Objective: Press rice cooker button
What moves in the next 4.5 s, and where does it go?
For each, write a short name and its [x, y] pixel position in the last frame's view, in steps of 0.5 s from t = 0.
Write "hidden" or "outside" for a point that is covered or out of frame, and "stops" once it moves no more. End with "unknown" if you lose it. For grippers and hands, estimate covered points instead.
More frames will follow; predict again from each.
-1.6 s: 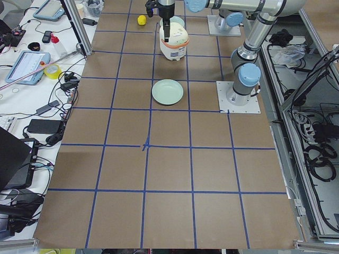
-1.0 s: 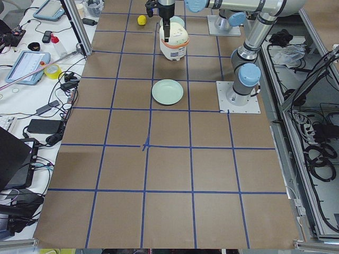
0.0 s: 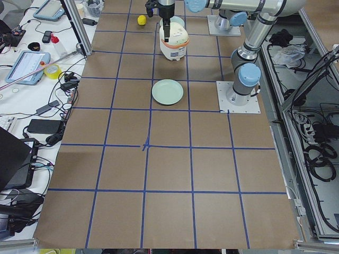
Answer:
white rice cooker lid: [174, 33] [174, 32] [175, 32] [175, 31] [179, 27] stops

